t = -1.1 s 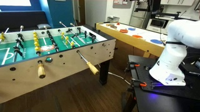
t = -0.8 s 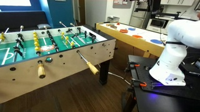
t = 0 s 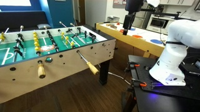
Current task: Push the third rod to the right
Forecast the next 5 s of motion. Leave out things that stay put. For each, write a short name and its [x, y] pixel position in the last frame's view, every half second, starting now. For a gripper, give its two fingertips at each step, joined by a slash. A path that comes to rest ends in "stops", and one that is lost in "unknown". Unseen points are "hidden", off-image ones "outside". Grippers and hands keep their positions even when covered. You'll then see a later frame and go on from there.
gripper: [128, 30]/[125, 34] [119, 40]/[114, 45] [118, 41]/[112, 46] [109, 52]/[100, 55] [105, 57]/[97, 61] [100, 59]/[91, 61] [96, 61]/[85, 63] [94, 64]/[84, 67] [93, 66]/[85, 68] [92, 66]/[89, 68] [90, 63]/[87, 65]

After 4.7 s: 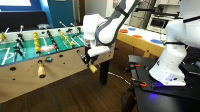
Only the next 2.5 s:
foosball rod with wooden handle and yellow players: [77, 51] [75, 48] [73, 46] [72, 45] stops
gripper: [92, 65]/[88, 67] [89, 62]/[85, 63] [86, 58]/[83, 59] [83, 55]/[80, 56] [83, 55]/[80, 56] [89, 40]/[81, 42]

